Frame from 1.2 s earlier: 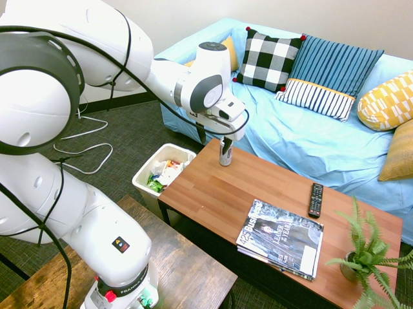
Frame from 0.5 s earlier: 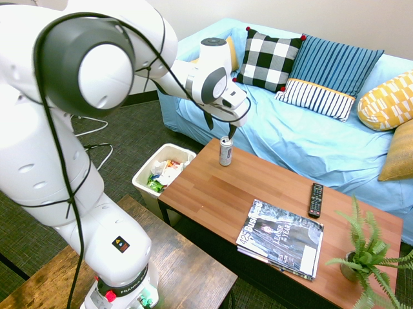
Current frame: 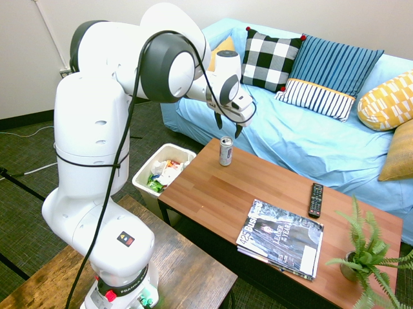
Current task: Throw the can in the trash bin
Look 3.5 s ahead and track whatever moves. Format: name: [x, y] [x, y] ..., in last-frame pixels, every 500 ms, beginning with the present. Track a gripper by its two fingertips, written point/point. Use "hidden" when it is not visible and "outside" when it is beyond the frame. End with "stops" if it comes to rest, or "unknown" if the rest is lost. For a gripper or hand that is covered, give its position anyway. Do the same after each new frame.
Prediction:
silver drink can: [226, 151] [226, 151] [225, 150] [215, 144] [206, 137] [196, 133] [187, 140] [177, 147]
gripper: [238, 138]/[223, 129] [234, 146]/[221, 138] [232, 150]/[219, 142] [234, 151]/[222, 143] [231, 141]/[223, 136] [195, 127]/[186, 123] [178, 140]/[169, 138] [177, 146]/[168, 144]

